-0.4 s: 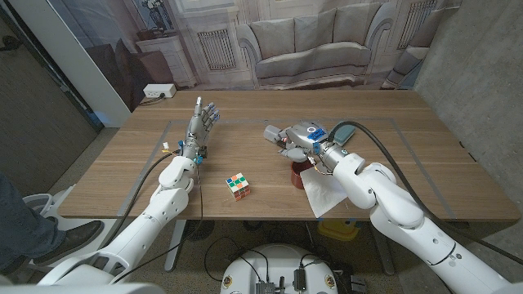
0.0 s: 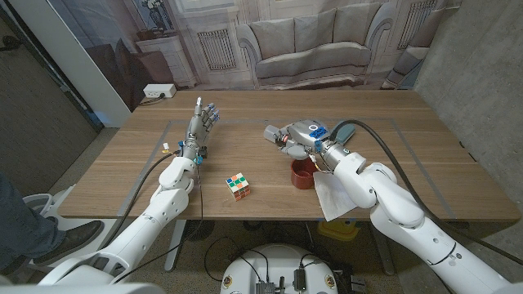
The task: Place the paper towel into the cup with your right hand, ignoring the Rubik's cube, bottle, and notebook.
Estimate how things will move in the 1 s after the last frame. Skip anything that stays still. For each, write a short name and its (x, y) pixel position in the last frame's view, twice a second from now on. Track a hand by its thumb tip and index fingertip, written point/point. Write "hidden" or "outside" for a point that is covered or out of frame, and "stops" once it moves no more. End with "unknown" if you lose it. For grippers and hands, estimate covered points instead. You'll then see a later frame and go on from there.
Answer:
right robot hand: (280, 150)/(279, 135) (280, 145)/(275, 126) (276, 136)/(266, 119)

